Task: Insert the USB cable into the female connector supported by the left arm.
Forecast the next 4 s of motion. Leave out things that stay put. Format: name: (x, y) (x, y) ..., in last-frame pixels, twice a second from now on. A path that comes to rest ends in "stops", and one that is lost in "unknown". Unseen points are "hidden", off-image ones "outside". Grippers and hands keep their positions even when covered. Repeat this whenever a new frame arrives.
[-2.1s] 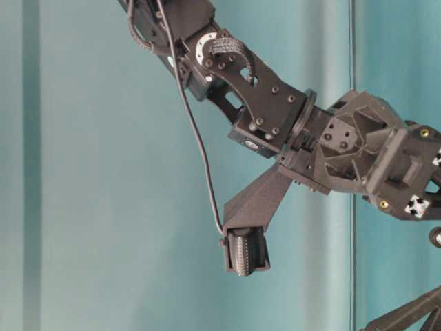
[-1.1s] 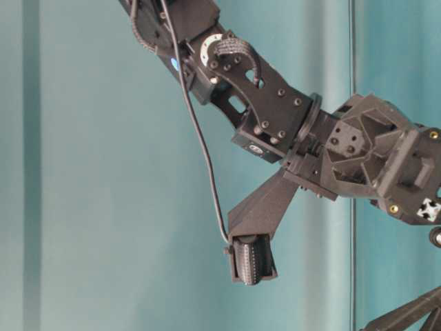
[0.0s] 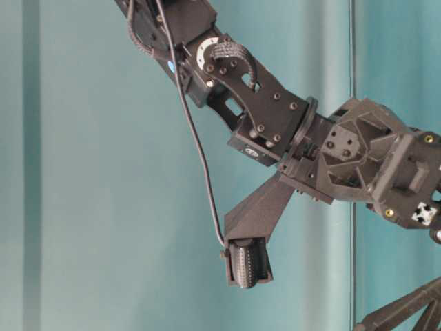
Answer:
black vise with silver screw: (438, 234) (437, 239) (437, 243) (437, 246) (437, 244) (438, 239) (438, 236) (437, 235) (436, 233)

